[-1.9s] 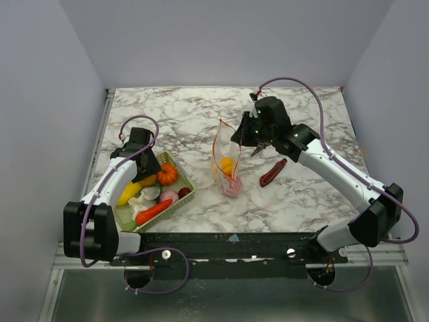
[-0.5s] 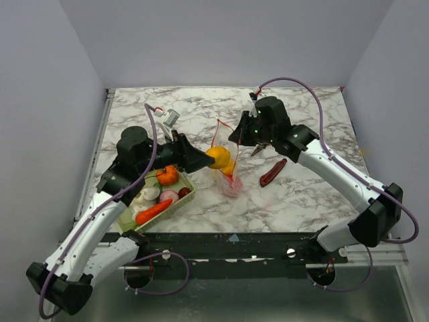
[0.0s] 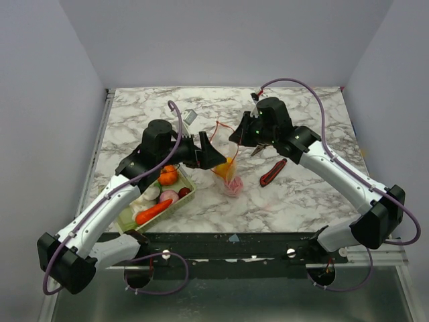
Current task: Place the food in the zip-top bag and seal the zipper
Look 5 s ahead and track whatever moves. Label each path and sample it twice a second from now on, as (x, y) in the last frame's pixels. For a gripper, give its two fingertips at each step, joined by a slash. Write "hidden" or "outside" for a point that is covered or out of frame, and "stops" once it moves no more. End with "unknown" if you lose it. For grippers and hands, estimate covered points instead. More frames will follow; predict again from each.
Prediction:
long yellow squash: hidden hidden hidden (129, 193) (130, 193) (131, 192) (134, 187) (135, 187) (137, 186) (141, 183) (145, 179)
robot's left gripper: (210, 156)/(226, 159) (189, 153)/(209, 157) (141, 174)/(165, 167) (121, 194)/(138, 176) (122, 200)/(136, 181) (127, 198)/(136, 184) (128, 188)/(135, 175) (128, 194)/(138, 175) (130, 193)/(137, 177) (129, 193)/(136, 177) (131, 186)/(136, 175)

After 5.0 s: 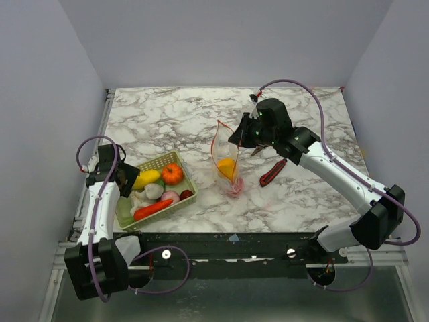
clear zip-top bag with orange zipper: (227, 161) (227, 161) (227, 161) (227, 161) (227, 161) (227, 161) (226, 161) (223, 161) (219, 158) stops
round yellow-orange fruit: (227, 167) (227, 167) (227, 167) (227, 167) (227, 167) (227, 167) (226, 167) (224, 169) (220, 170) stops
long yellow squash: (145, 179) (150, 182) (151, 182) (151, 182) (151, 177) (149, 178) (149, 167) (182, 151) (210, 146) (213, 148) (219, 154)
orange carrot: (152, 209) (161, 211) (162, 211) (162, 211) (159, 209) stops
pinkish-red fruit: (234, 187) (234, 187) (234, 187) (234, 187) (234, 187) (234, 187) (234, 186) (232, 185) (229, 178) (230, 177) (226, 175)
robot's left gripper: (132, 187)/(137, 175) (142, 193)/(147, 174) (142, 184)/(144, 165) (151, 192)/(151, 175) (153, 186)/(152, 171) (147, 187)/(149, 174) (144, 174)/(149, 160) (184, 153)/(189, 150) (210, 146)/(215, 145) (210, 146)/(218, 143) (215, 156)/(224, 156)
robot's right gripper: (230, 139)/(230, 139) (229, 139)/(229, 139) (229, 139)/(229, 139) (228, 139)/(228, 139) (228, 139)/(228, 139) (228, 140)/(228, 140) (227, 140)/(227, 140) (223, 139)/(223, 139) (220, 136)/(220, 136) stops

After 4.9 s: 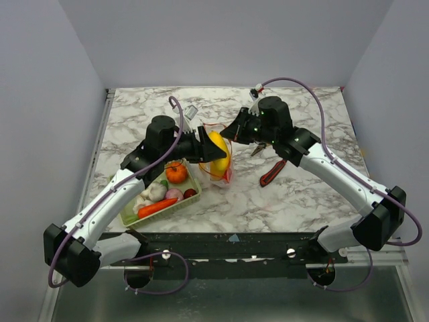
clear zip-top bag with orange zipper: (217, 156) (218, 157) (218, 159) (220, 164) (222, 170) (230, 168) (235, 164) (229, 160) stops
round yellow-orange fruit: (218, 172) (225, 172) (224, 174) (218, 179) (212, 183) (226, 174) (240, 164) (228, 156) (231, 156) (230, 157) (229, 158)
long yellow squash: (219, 152) (219, 161) (221, 165) (229, 169) (236, 172) (235, 172) (232, 170) (226, 168) stops
pinkish-red fruit: (225, 175) (231, 174) (229, 177) (226, 187) (223, 196) (238, 189) (252, 178) (242, 172) (247, 171) (246, 173) (243, 175)
robot's left gripper: (216, 153)/(225, 153) (211, 153)/(228, 151) (198, 153)/(213, 153) (215, 166)/(216, 165) (222, 166)/(222, 166) (222, 161)/(222, 161) (222, 166)/(223, 165) (215, 167)/(215, 167) (213, 170)/(213, 170) (183, 165)/(200, 166) (141, 187)/(160, 171)
robot's right gripper: (221, 134)/(221, 134) (220, 134)/(220, 134) (222, 134)/(222, 134) (226, 135)/(226, 135) (227, 140)/(227, 140) (240, 129)/(240, 129) (235, 139)/(235, 139) (236, 135)/(236, 135) (233, 137)/(233, 137) stops

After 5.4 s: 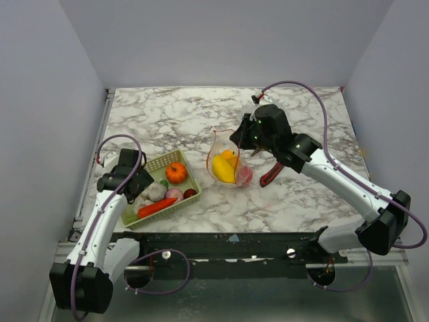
clear zip-top bag with orange zipper: (229, 161) (229, 161) (229, 161) (228, 161) (227, 162) (222, 161) (219, 161) (212, 162) (210, 161) (207, 159) (217, 164)
long yellow squash: (224, 169) (224, 169) (223, 169) (223, 170) (222, 171) (219, 171) (215, 174) (206, 174) (202, 172) (199, 167) (208, 173)
white oyster mushroom: (151, 196) (151, 196) (151, 193) (151, 179) (173, 165) (205, 176) (218, 170) (214, 160) (212, 160) (211, 157) (218, 165)
pinkish-red fruit: (243, 175) (243, 175) (243, 175) (243, 175) (243, 175) (235, 174) (231, 175) (227, 176) (224, 174) (217, 173) (233, 179)
robot's left gripper: (126, 198)/(145, 183) (129, 195)/(146, 181) (137, 192)/(141, 189) (138, 173)/(141, 171) (157, 155)/(160, 154) (209, 162)/(209, 165) (219, 154)/(219, 156) (208, 142)/(209, 143) (202, 145)/(204, 146) (198, 142)/(201, 142) (206, 150)/(221, 153)
robot's right gripper: (232, 137)/(232, 137) (231, 137)/(231, 137) (230, 137)/(230, 137) (229, 138)/(229, 138) (227, 139)/(227, 139) (223, 138)/(223, 138) (219, 138)/(219, 138) (216, 140)/(216, 140) (212, 141)/(212, 141) (213, 142)/(213, 142) (217, 138)/(217, 138)

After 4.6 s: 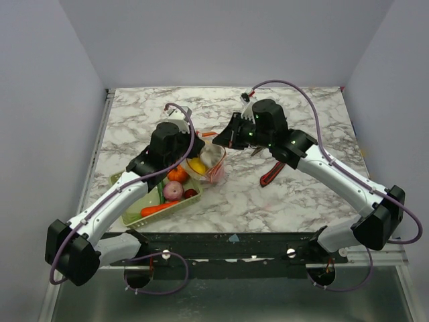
clear zip-top bag with orange zipper: (206, 159) (220, 166) (227, 160) (227, 161) (227, 161) (228, 162) (224, 163) (221, 163) (222, 163) (222, 163) (225, 161)
long yellow squash: (198, 166) (210, 175) (219, 172) (220, 172) (220, 172) (221, 174) (216, 176) (214, 176) (216, 176) (217, 176) (222, 175)
white oyster mushroom: (211, 156) (219, 168) (223, 159) (224, 160) (224, 160) (224, 160) (222, 159) (220, 158) (219, 158) (219, 158) (222, 155)
purple onion: (173, 191) (173, 191) (173, 191) (173, 191) (173, 191) (186, 174) (207, 163) (213, 168) (210, 173) (209, 174) (215, 173)
pinkish-red fruit: (216, 173) (238, 181) (247, 172) (247, 172) (248, 172) (249, 173) (242, 173) (238, 172) (239, 171) stops
robot's left gripper: (199, 141)/(202, 142) (207, 153)/(222, 156) (177, 159)/(189, 160) (162, 183)/(183, 180) (164, 189)/(181, 187) (170, 167)/(186, 166) (204, 156)/(215, 159) (211, 166)/(222, 167) (197, 160)/(215, 165) (193, 171)/(196, 171) (204, 175)/(204, 175)
robot's right gripper: (213, 141)/(213, 141) (220, 135)/(220, 135) (225, 136)/(225, 136) (226, 137)/(226, 137) (225, 137)/(225, 137) (225, 139)/(225, 139) (222, 139)/(222, 139) stops

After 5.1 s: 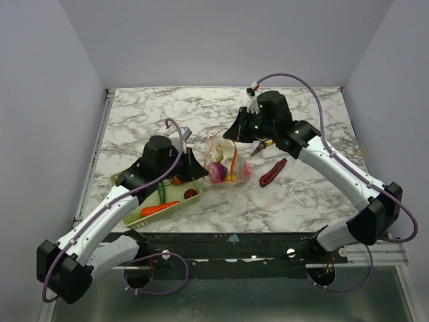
clear zip-top bag with orange zipper: (226, 160) (220, 160) (221, 161) (220, 162) (222, 162) (223, 164) (226, 169) (227, 170) (228, 170) (229, 172) (230, 173)
round yellow-orange fruit: hidden (202, 172) hidden (200, 173) (207, 176) hidden (206, 183) stops
long yellow squash: (223, 175) (219, 170) (218, 170) (216, 171) (220, 171) (219, 176) (225, 182) (228, 182) (231, 181) (234, 181) (235, 182)
white oyster mushroom: (223, 154) (217, 161) (218, 160) (219, 160) (220, 158) (217, 156) (211, 165) (210, 168) (210, 170) (212, 172) (212, 173)
purple onion: (217, 172) (224, 158) (230, 158) (233, 163) (236, 164) (234, 166) (233, 166) (233, 165) stops
pinkish-red fruit: (243, 171) (224, 182) (227, 184) (227, 187) (228, 186) (236, 179) (239, 176) (239, 176) hidden hidden hidden
robot's left gripper: (208, 172)/(208, 172) (215, 169)/(215, 169) (214, 150)/(214, 150) (218, 148)/(218, 148) (217, 166)/(217, 166) (206, 161)/(211, 161) (176, 137)/(188, 148) (198, 153)/(201, 163) (209, 162)/(209, 162) stops
robot's right gripper: (225, 135)/(225, 135) (234, 140)/(234, 140) (234, 123)/(234, 123) (227, 124)/(227, 124) (227, 140)/(227, 140) (223, 139)/(223, 139) (220, 148)/(220, 148) (218, 149)/(218, 149) (218, 148)/(218, 148) (214, 148)/(226, 134) (213, 153)/(220, 132)

